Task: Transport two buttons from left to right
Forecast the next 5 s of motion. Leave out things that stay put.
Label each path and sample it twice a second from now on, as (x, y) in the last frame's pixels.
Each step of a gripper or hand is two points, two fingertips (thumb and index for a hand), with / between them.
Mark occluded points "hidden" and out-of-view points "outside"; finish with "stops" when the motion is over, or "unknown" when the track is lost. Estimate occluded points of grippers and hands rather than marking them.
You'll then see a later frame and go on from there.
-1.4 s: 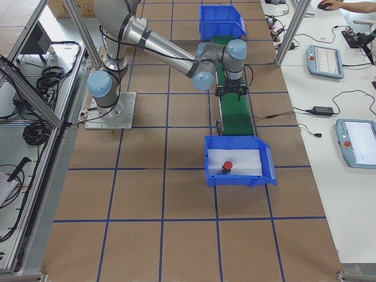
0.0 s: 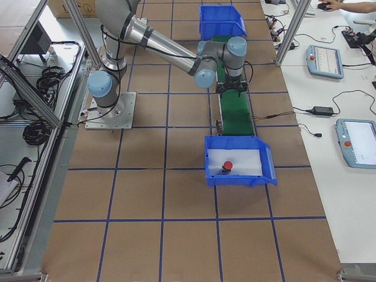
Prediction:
robot gripper: (222, 97)/(240, 96) (223, 98)/(241, 97) (224, 99)/(243, 98) stops
human hand: (326, 7)/(318, 2) (325, 8)/(318, 3) (325, 8)/(318, 4) (325, 9)/(318, 5) (327, 8)/(320, 2) (335, 8)/(329, 4) (342, 9)/(338, 6) (350, 10)/(347, 7) outside outside outside

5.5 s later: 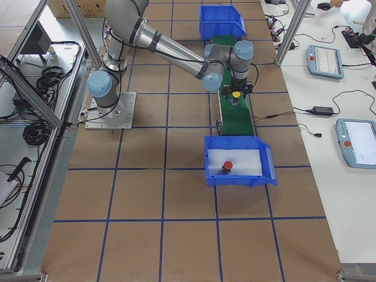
yellow push button: (236, 98) (236, 100) (237, 103) (239, 112) (241, 122) (235, 137) (228, 149) (228, 152) (228, 155) stops
robot gripper: (227, 99)/(244, 98) (230, 100)/(243, 99) (232, 103)/(242, 103) (234, 113)/(244, 112) (236, 122)/(246, 122) (230, 137)/(240, 136) (223, 149)/(234, 149) (221, 153)/(235, 152) (218, 156)/(236, 156) (212, 146)/(232, 145) (204, 132)/(227, 131)
human hand: (335, 6)/(330, 6) (344, 5)/(340, 5) (349, 6)/(344, 5) (344, 11)/(338, 10) (338, 17)/(332, 14) (337, 18)/(331, 15) (340, 18)/(334, 15) (348, 20)/(343, 17) (357, 21)/(352, 18) stops

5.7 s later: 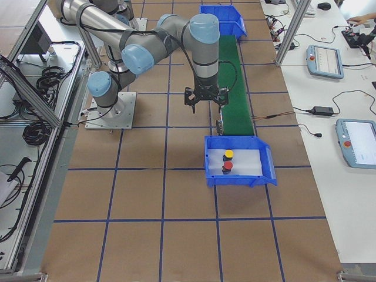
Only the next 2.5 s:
robot gripper: (193, 113)/(220, 112) (197, 89)/(221, 90) (202, 64)/(222, 68) (205, 44)/(222, 50) (208, 42)/(219, 49) (210, 40)/(217, 48)
human hand: (352, 23)/(347, 20) (354, 20)/(348, 18) (355, 18)/(349, 16) (356, 16)/(350, 14) outside outside

